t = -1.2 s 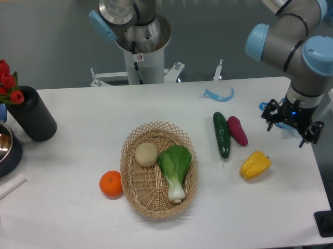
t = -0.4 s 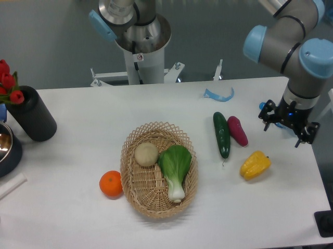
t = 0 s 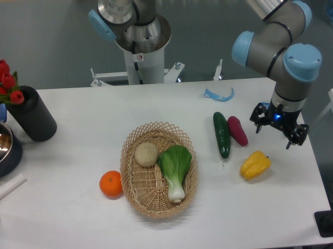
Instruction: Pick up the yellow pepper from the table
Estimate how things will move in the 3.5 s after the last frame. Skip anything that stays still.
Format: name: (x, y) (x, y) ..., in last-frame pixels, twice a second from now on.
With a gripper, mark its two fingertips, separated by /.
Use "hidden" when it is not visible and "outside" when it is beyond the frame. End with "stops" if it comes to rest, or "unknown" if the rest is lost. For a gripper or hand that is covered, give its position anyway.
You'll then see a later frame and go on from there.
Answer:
yellow pepper: (255, 165) (255, 165) (255, 165) (255, 165) (255, 165) (257, 164) (259, 162) (261, 161)
gripper: (287, 147)/(259, 132) (287, 147)/(258, 134) (282, 154)/(256, 139) (274, 160)/(251, 144) (275, 168)/(252, 151) (268, 168)/(246, 151) (263, 164)/(253, 157) (275, 158)/(263, 151)

